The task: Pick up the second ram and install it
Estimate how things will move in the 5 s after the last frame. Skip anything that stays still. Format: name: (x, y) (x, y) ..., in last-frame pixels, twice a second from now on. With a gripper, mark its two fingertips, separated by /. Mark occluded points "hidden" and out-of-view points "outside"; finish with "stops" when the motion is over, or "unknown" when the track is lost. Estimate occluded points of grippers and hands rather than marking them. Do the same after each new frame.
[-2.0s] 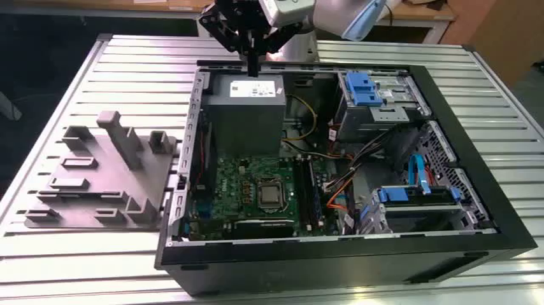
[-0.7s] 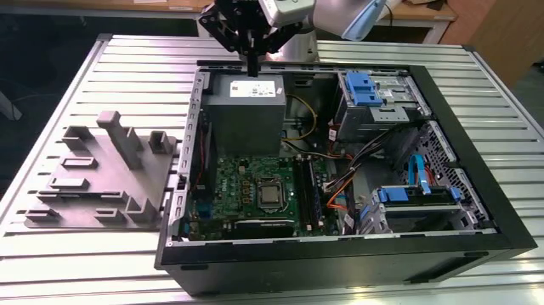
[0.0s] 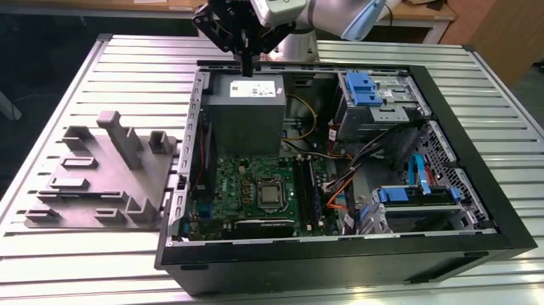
gripper: (248, 73)/(248, 73) (241, 73)/(241, 73) (231, 73)/(231, 73) (221, 74)/(221, 74) (214, 74)/(213, 74) (206, 75)/(206, 75) (200, 76)/(200, 76) (195, 78)/(195, 78) (189, 80)/(189, 80) (184, 82)/(184, 82) (178, 83)/(178, 83)

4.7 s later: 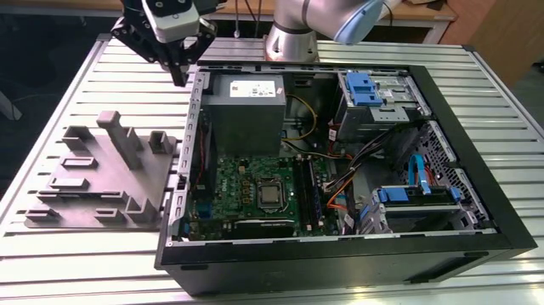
gripper: (182, 82)/(181, 82) (176, 84)/(176, 84) (170, 86)/(170, 86) (164, 89)/(164, 89) (158, 92)/(158, 92) (151, 94)/(151, 94) (143, 98)/(143, 98) (138, 104)/(138, 104) (133, 110)/(133, 110) (128, 116)/(128, 116) (122, 122)/(122, 122)

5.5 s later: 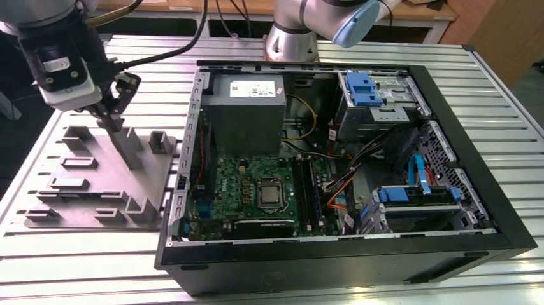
gripper: (116, 127)/(116, 127) (108, 132)/(107, 132) (96, 136)/(96, 136) (86, 139)/(86, 139) (80, 143)/(80, 143) (76, 148)/(76, 148) (75, 151)/(74, 151) stops

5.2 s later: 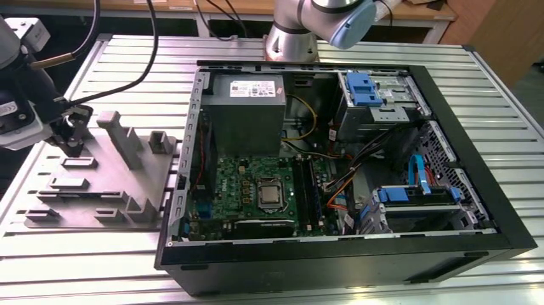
gripper: (76, 153)/(76, 153) (76, 154)/(76, 154) (76, 154)/(76, 154) (77, 155)/(77, 155) (77, 157)/(77, 157) (78, 158)/(78, 158) (78, 159)/(78, 159) (79, 160)/(79, 160) (80, 162)/(79, 162) stops

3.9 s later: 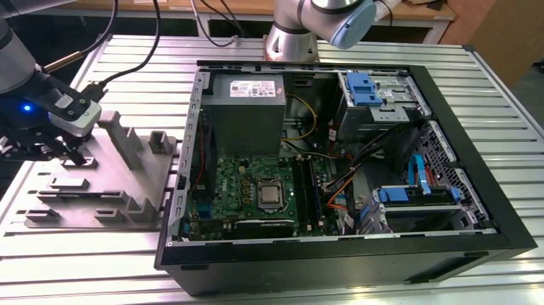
gripper: (79, 161)/(79, 161) (80, 163)/(80, 163) (81, 164)/(81, 164) (82, 166)/(82, 166) (83, 168)/(82, 168) (83, 169)/(83, 170) (83, 170)/(83, 170) (83, 171)/(83, 171) (82, 173)/(82, 173) stops

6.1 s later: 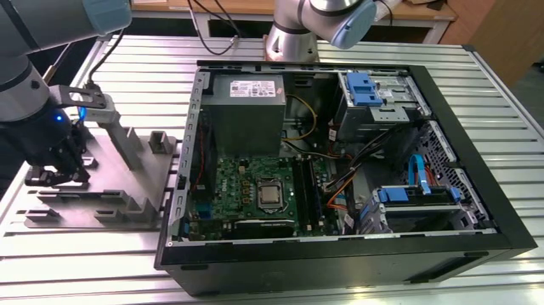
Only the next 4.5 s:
gripper: (81, 180)/(81, 180) (80, 182)/(80, 182) (78, 184)/(78, 184) (76, 185)/(76, 185) (73, 188)/(73, 188) (72, 190)/(72, 191) (72, 191)/(72, 191) (74, 187)/(71, 194) stops

